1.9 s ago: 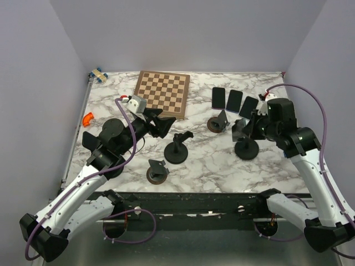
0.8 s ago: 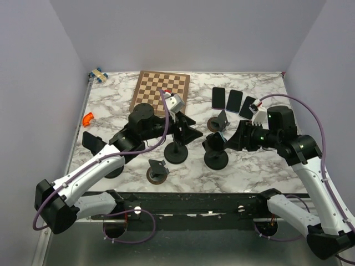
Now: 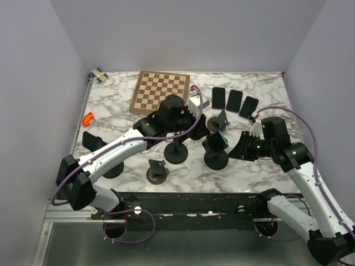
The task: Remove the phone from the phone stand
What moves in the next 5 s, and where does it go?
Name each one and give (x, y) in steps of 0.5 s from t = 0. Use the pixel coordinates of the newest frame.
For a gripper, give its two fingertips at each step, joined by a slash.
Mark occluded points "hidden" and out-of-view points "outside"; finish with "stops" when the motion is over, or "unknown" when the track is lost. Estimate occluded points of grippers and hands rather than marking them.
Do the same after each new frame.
black phone with light blue edge: (217, 141) (218, 143) (218, 146) (218, 149) stops
robot's left gripper: (205, 127)/(210, 133) (204, 129)/(209, 134) (206, 135)/(212, 140) (199, 132)/(206, 138) (185, 121)/(198, 133) (184, 119)/(197, 132) (185, 119)/(199, 132) (186, 120)/(199, 132) (187, 121)/(200, 133) (188, 122)/(200, 134) (196, 132)/(201, 137)
robot's right gripper: (228, 155)/(230, 156) (223, 156)/(224, 156) (219, 153)/(219, 153) (224, 138)/(228, 139) (230, 131)/(246, 134) (223, 136)/(238, 138) (211, 145)/(228, 146) (208, 145)/(228, 147) (210, 144)/(227, 146) stops

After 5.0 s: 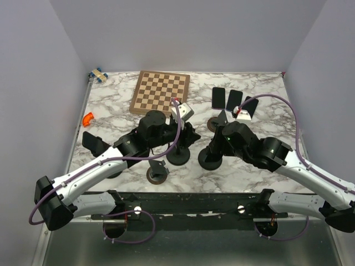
robot's left gripper: (196, 131)/(201, 136) (199, 145)/(207, 155) (204, 145)/(213, 157) (208, 146)/(214, 154) (211, 150)/(213, 154) (211, 151)/(214, 155) (208, 151)/(210, 155) (205, 152)/(208, 155) (208, 155)/(211, 158) (204, 149)/(210, 158) (203, 144)/(214, 158)
robot's right gripper: (211, 144)/(227, 145) (213, 144)/(229, 145) (213, 145)/(229, 145) (213, 145)/(229, 145) (213, 145)/(229, 145) (213, 144)/(229, 142) (211, 144)/(227, 141) (208, 143)/(224, 140) (210, 148)/(224, 140) (210, 144)/(225, 139) (210, 142)/(226, 138)

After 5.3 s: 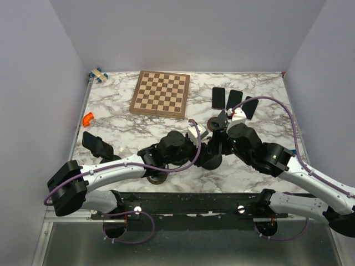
black phone with light blue edge: (216, 145) (216, 144) (220, 145) (219, 146) (217, 147) (216, 147) (236, 121) (255, 113) (264, 118) stops
robot's left gripper: (207, 147)/(214, 156) (211, 148)/(213, 150) (214, 150)/(216, 153) (215, 151)/(216, 154) (213, 153)/(216, 162) (207, 144)/(211, 163) (173, 118)/(188, 133) stops
robot's right gripper: (210, 142)/(226, 138) (210, 140)/(226, 137) (214, 143)/(229, 138) (213, 145)/(226, 138) (212, 150)/(223, 143) (211, 142)/(222, 136) (240, 109)/(256, 113) (258, 96)/(274, 103) (263, 107)/(276, 114) (263, 111)/(274, 117) (260, 108)/(272, 114)

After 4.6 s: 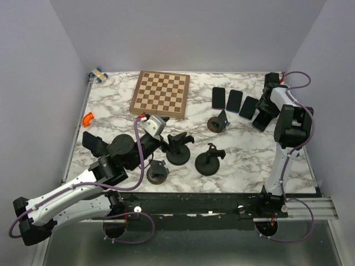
black phone: (93, 142) (93, 142) (93, 142) (93, 142) (93, 142) hidden hidden (93, 142) (93, 142) (99, 141) (126, 130)
black round-base clamp stand: (108, 159) (108, 159) (108, 159) (108, 159) (108, 159) (108, 159) (108, 159) (108, 159) (108, 159) (106, 160) (130, 149)
robot's left gripper: (170, 118)/(186, 132) (173, 119)/(189, 133) (175, 120)/(190, 134) (173, 119)/(189, 133) (171, 118)/(187, 131) (150, 103)/(172, 111) (82, 118)/(107, 113) (74, 146)/(95, 135) (84, 150)/(98, 141) (95, 139)/(96, 138) (129, 127)/(130, 127)
robot's right gripper: (262, 112)/(273, 118) (260, 108)/(272, 114) (258, 107)/(271, 112) (246, 91)/(263, 97) (233, 113)/(250, 119) (230, 107)/(245, 111) (229, 108)/(244, 110) (227, 110)/(242, 111) stops

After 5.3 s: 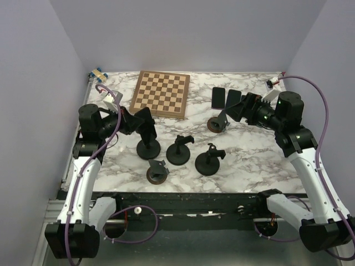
black phone: (146, 122) (156, 117) (158, 116) (158, 117) (156, 119) (155, 119) (155, 120) (155, 119) (156, 118) (162, 115) (165, 113)
black round-base clamp stand: (148, 141) (157, 134) (159, 133) stops
robot's left gripper: (143, 119)/(144, 119) (156, 109)/(156, 109) (154, 107)/(159, 109) (126, 100)/(141, 104) (112, 104)/(129, 103) (113, 104)/(129, 104) (115, 105)/(131, 104) (116, 105)/(132, 105) (120, 104)/(134, 105) (138, 106)/(144, 107) (152, 111)/(157, 113)
robot's right gripper: (226, 110)/(239, 112) (218, 108)/(231, 110) (178, 124)/(193, 121) (156, 125)/(174, 119) (145, 110)/(164, 105) (145, 113)/(162, 107) (142, 112)/(159, 107) (142, 114)/(160, 109) (145, 115)/(160, 110) (157, 103)/(171, 103) (156, 105)/(170, 104)

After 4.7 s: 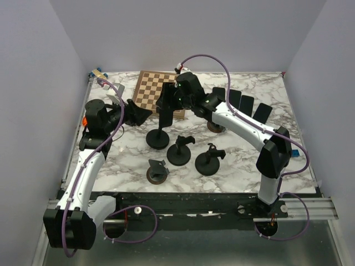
black phone: (166, 112) (165, 113) (164, 114) (163, 115) (162, 116) (166, 118) (168, 117) (165, 117) (162, 119) stops
black round-base clamp stand: (159, 131) (159, 132) (158, 132) (156, 133) (154, 133) (152, 134) (154, 135) (152, 136) (149, 137) stops
robot's left gripper: (144, 108)/(152, 111) (153, 113)/(159, 114) (155, 112)/(160, 114) (158, 114)/(158, 114) (157, 117)/(157, 117) (156, 117)/(156, 117) (154, 111)/(156, 112) (159, 114)/(164, 117) (152, 112)/(161, 115) (156, 115)/(160, 117) (157, 115)/(161, 116)
robot's right gripper: (157, 103)/(171, 103) (155, 105)/(169, 104) (154, 106)/(168, 105) (154, 107)/(168, 105) (154, 109)/(167, 106) (155, 110)/(165, 106) (159, 108)/(168, 105) (156, 108)/(166, 107) (153, 111)/(163, 109) stops

